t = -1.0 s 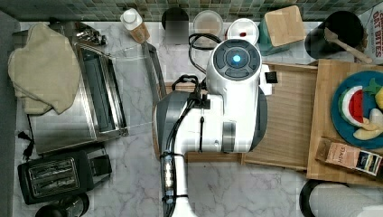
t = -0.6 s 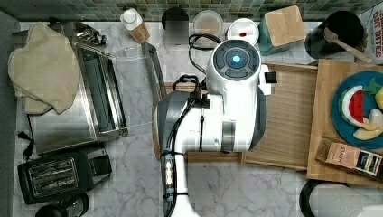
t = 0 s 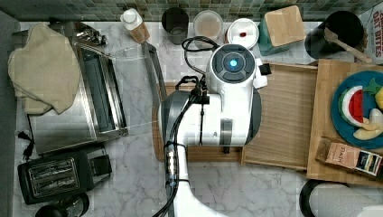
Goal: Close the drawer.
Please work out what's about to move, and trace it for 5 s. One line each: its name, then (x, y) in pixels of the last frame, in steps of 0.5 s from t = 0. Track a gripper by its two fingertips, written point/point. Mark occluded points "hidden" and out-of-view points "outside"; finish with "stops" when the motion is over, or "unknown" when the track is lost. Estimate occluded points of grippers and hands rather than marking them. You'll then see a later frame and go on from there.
wooden drawer with black handle: (281, 114) (281, 114) (281, 114) (281, 114) (283, 114) (290, 115) (311, 117) (337, 119) (342, 119) stops
gripper: (223, 97)/(219, 95) (220, 99)/(215, 97) (216, 111)/(211, 110) (222, 112)/(218, 110) (227, 111)/(222, 110) (235, 112)/(230, 111) (260, 116)/(255, 114) (290, 120)/(285, 119) stops

